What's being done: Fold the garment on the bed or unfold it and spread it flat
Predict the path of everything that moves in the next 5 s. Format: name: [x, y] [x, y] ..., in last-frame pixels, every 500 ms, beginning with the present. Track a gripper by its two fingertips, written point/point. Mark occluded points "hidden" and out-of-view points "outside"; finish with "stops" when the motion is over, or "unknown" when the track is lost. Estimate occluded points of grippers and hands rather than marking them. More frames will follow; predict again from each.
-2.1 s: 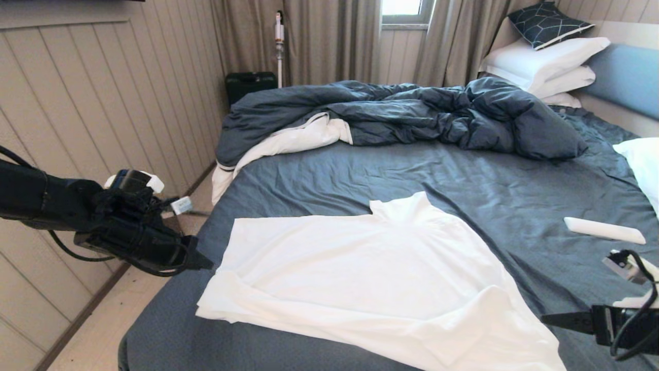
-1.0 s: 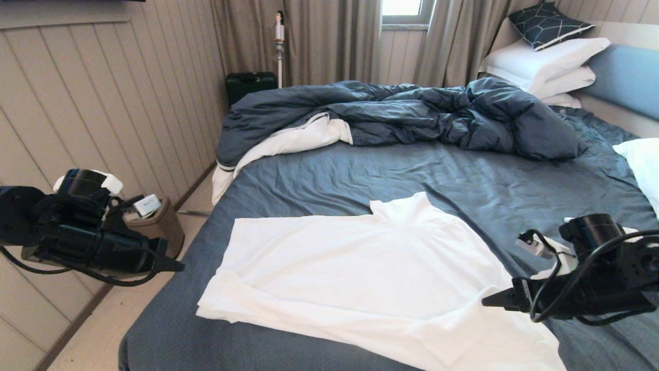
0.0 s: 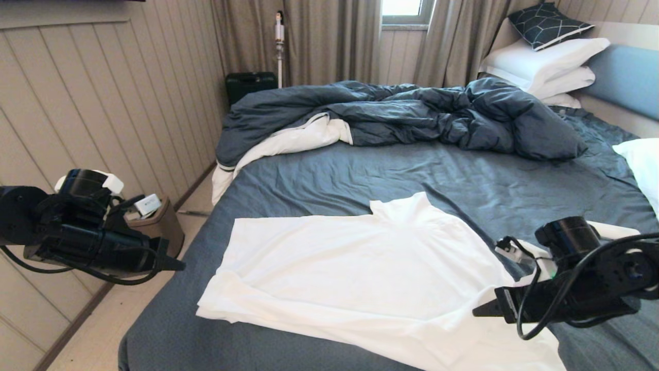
robot's left gripper: [181, 269]/[182, 269] [185, 272]/[186, 272] [188, 273]/[189, 273] [189, 272]/[190, 272] [193, 267]/[193, 267] [195, 267]/[196, 266] [197, 268]/[198, 268] [198, 265]/[199, 265] [206, 260]/[207, 260] stops
robot's right gripper: [475, 316]/[492, 315] [460, 308]/[493, 296] [453, 297]/[492, 282] [454, 290]/[495, 275] [470, 323]/[512, 297] [465, 313]/[507, 283] [462, 316]/[503, 286] [469, 344]/[508, 306] [461, 344]/[498, 306] [447, 303]/[486, 273] [447, 296]/[487, 268]

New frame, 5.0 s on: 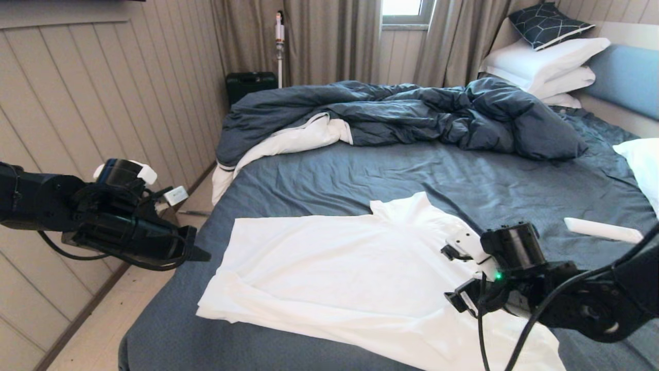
robot's left gripper: [207, 260]/[208, 260] [211, 260]/[212, 260] [213, 262]/[214, 262] [213, 262]/[214, 262] [215, 262]/[216, 262] [213, 258]/[214, 258] [215, 255]/[216, 254] stops
robot's right gripper: [447, 296]/[487, 268] [462, 341]/[501, 303] [440, 317]/[478, 284] [436, 285]/[474, 260] [423, 285]/[460, 258] [388, 313]/[419, 276] [364, 330]/[392, 288] [352, 331]/[379, 290] [340, 301]/[368, 267] [346, 278]/[376, 250] [351, 285]/[380, 256]

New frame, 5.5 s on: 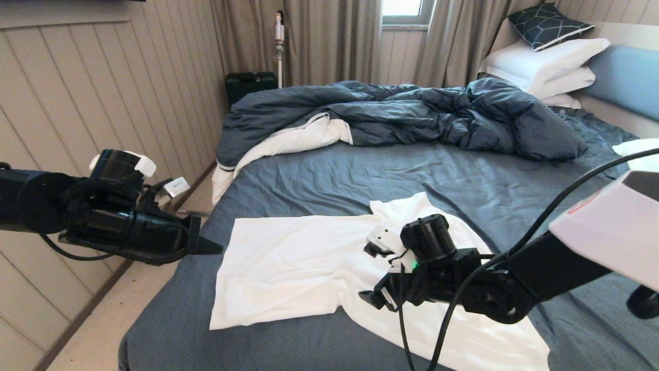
robot's left gripper: [219, 252]/[220, 252] [217, 253]/[218, 253] [209, 258]/[210, 258] [239, 246]/[240, 247] [253, 256]/[264, 268] [259, 260]/[281, 288] [258, 256]/[285, 290] [257, 264]/[285, 305] [255, 273]/[284, 316] [257, 269]/[286, 311] [255, 262]/[285, 304]
robot's right gripper: [361, 295]/[391, 262] [373, 281]/[409, 256] [455, 273]/[471, 271] [489, 225]/[491, 225] [517, 234]/[518, 234] [521, 244]/[522, 244] [519, 249]/[520, 249] [518, 251]/[519, 251] stops

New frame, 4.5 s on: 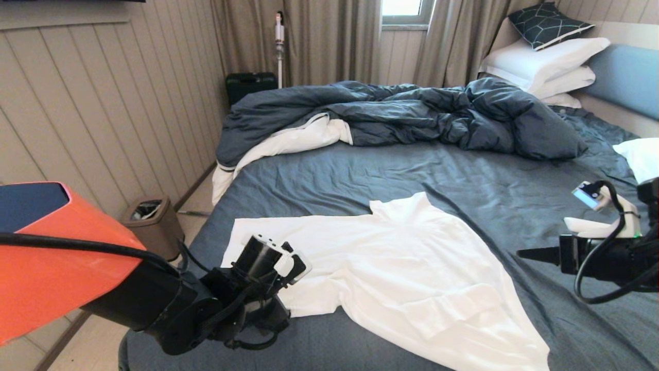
robot's left gripper: [257, 269]/[286, 311] [255, 262]/[285, 304] [267, 257]/[297, 299] [268, 268]/[296, 309] [257, 261]/[287, 298] [251, 243]/[282, 275] [245, 237]/[277, 268] [235, 241]/[268, 277] [229, 249]/[262, 285] [232, 242]/[266, 278] [248, 242]/[280, 280]

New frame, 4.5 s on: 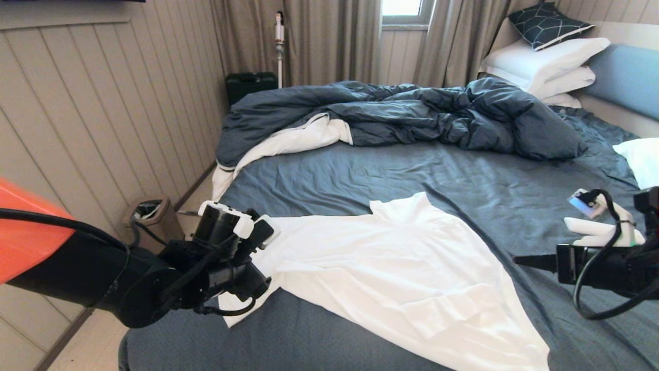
robot's left gripper: [234, 243]/[267, 279] [248, 242]/[281, 279] [252, 229]/[284, 262] [251, 215]/[281, 244] [257, 218]/[284, 248] [256, 222]/[283, 253] [252, 226]/[279, 258] [242, 222]/[272, 256] [226, 226]/[257, 261] [229, 205]/[262, 237] [232, 207]/[261, 237]

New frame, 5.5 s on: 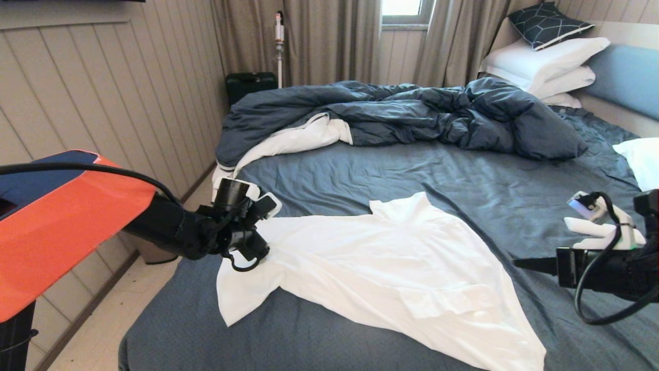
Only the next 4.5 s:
robot's left gripper: [237, 218]/[265, 248] [233, 196]/[264, 225] [216, 223]/[250, 254] [229, 238]/[263, 276] [235, 244]/[267, 281] [233, 226]/[265, 257] [223, 213]/[255, 242] [207, 202]/[239, 227] [191, 198]/[230, 218] [194, 257]/[239, 256]
robot's right gripper: [512, 263]/[513, 263] [512, 263]/[513, 263] [512, 264]/[513, 264] [512, 264]/[513, 265] [511, 265]/[512, 265] [511, 266]/[512, 266] [509, 269]/[510, 269] [509, 270]/[510, 270] [508, 269]/[509, 269] [497, 269]/[498, 270]

